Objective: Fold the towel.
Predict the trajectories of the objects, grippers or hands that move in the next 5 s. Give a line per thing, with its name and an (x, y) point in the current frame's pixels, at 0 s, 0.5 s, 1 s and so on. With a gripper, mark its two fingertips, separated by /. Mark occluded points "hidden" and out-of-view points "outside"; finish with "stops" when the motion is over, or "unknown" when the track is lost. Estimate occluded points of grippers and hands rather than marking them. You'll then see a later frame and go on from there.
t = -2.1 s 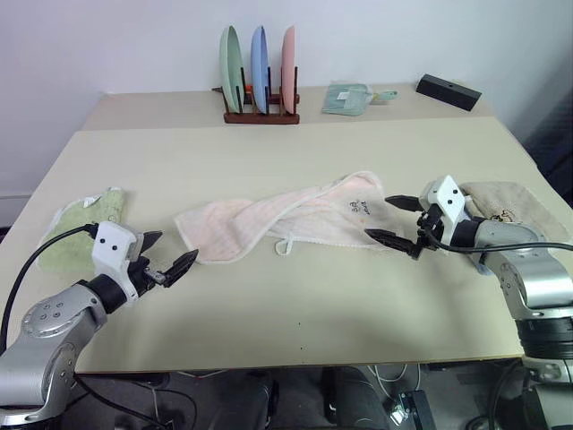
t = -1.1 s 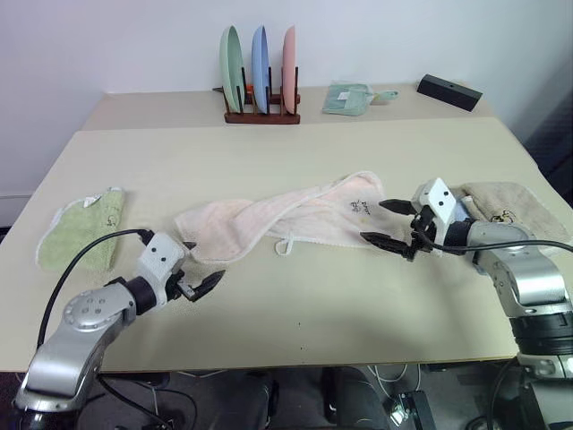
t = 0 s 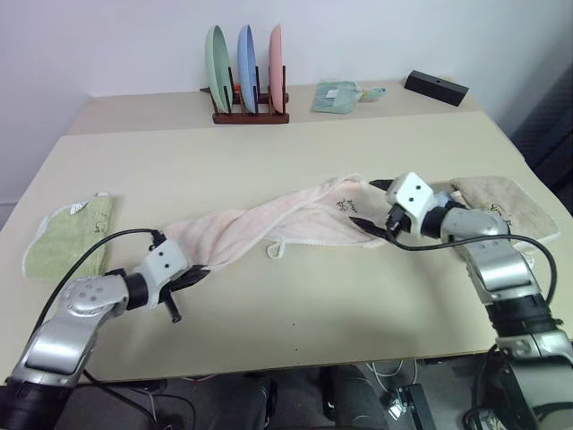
pink towel: (278, 221) (268, 226) (265, 228) (248, 168) (253, 167) (266, 210) (270, 240) (264, 234) (256, 235) (252, 233) (271, 230)
left gripper: (207, 267)/(210, 271) (193, 283)/(197, 287) (192, 286)/(196, 291) (146, 166)/(150, 170) (137, 167)/(141, 171) (157, 232)/(161, 235) (166, 249)/(169, 252) (167, 230)/(170, 233) (141, 224)/(176, 239) (117, 212)/(158, 224) (187, 199)/(221, 222)
right gripper: (369, 183)/(348, 217) (341, 166)/(333, 202) (329, 173)/(327, 190) (353, 111)/(352, 116) (367, 147)/(366, 151) (372, 207)/(372, 211) (383, 216)/(383, 220) (360, 196)/(361, 202) (372, 176)/(367, 207) (407, 157)/(393, 187) (393, 230)/(369, 241)

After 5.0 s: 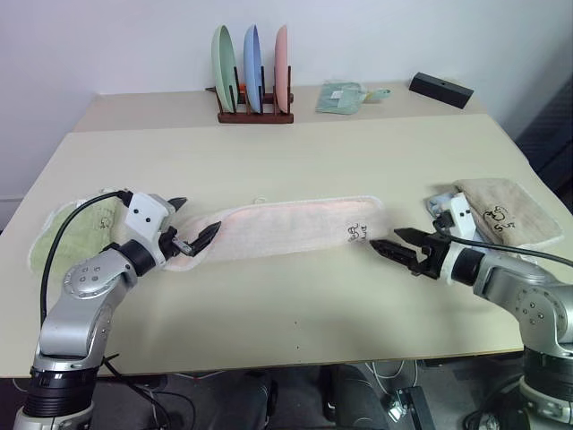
pink towel: (271, 230) (269, 231) (265, 231) (270, 232) (279, 234) (287, 235) stops
left gripper: (187, 199)/(221, 222) (221, 221)/(249, 249) (258, 246)/(280, 282) (259, 246)/(281, 283) (253, 240)/(276, 274) (245, 239)/(269, 270) (232, 254)/(260, 280) (225, 269)/(256, 285) (218, 280)/(243, 278) (226, 253)/(232, 241) (208, 240)/(211, 226)
right gripper: (393, 230)/(369, 241) (383, 239)/(365, 239) (372, 229)/(364, 221) (356, 232)/(353, 229) (331, 239)/(329, 240) (315, 240)/(311, 246) (331, 211)/(319, 233) (316, 228)/(315, 231) (326, 188)/(309, 215) (329, 184)/(307, 214) (328, 189)/(306, 219)

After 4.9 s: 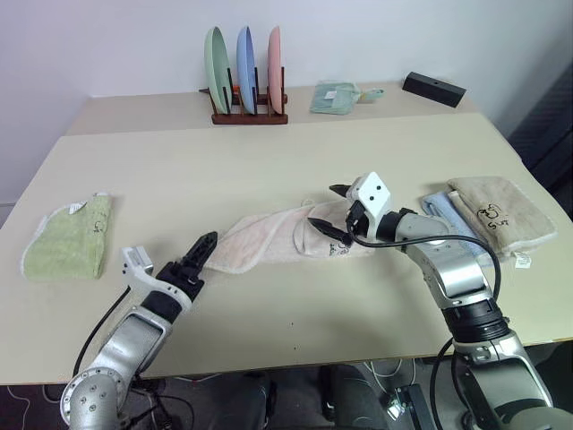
pink towel: (292, 234) (290, 235) (288, 235) (287, 234) (285, 233) (268, 230) (263, 230) (266, 229) (269, 228) (264, 227) (253, 221)
left gripper: (212, 242)/(216, 232) (189, 233)/(193, 200) (189, 231)/(218, 261) (208, 240)/(224, 262) (217, 241)/(223, 247) (199, 242)/(199, 228) (161, 238)/(176, 207) (183, 255)/(190, 242) (198, 227)/(201, 216) (193, 226)/(195, 221) (227, 187)/(230, 185)
right gripper: (329, 187)/(307, 218) (324, 196)/(304, 227) (325, 197)/(304, 228) (323, 200)/(302, 231) (322, 204)/(300, 235) (320, 205)/(299, 236) (321, 207)/(299, 238) (318, 210)/(297, 242) stops

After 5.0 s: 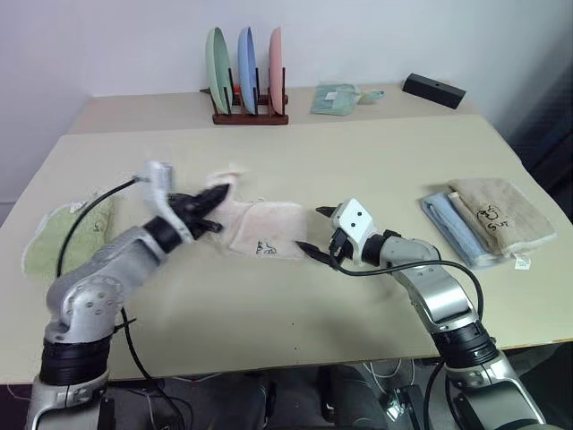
pink towel: (253, 221) (263, 229) (263, 229) (263, 229) (264, 231) (264, 230) (249, 229) (163, 223) (76, 216) (58, 218) (61, 219)
left gripper: (227, 187)/(230, 185) (295, 239)/(299, 242) (247, 192)/(261, 201) (249, 206)/(256, 210) (252, 222)/(256, 224) (242, 224)/(248, 224) (218, 229)/(223, 223) (147, 233)/(148, 228) (75, 237)/(73, 232) (67, 231)/(61, 216) (87, 201)/(86, 183)
right gripper: (315, 210)/(295, 241) (322, 205)/(302, 236) (337, 207)/(324, 227) (291, 199)/(288, 206) (279, 219)/(278, 223) (295, 209)/(283, 232) (308, 197)/(291, 235) (311, 199)/(294, 237) (313, 201)/(296, 239) (314, 203)/(297, 241) (323, 206)/(305, 240)

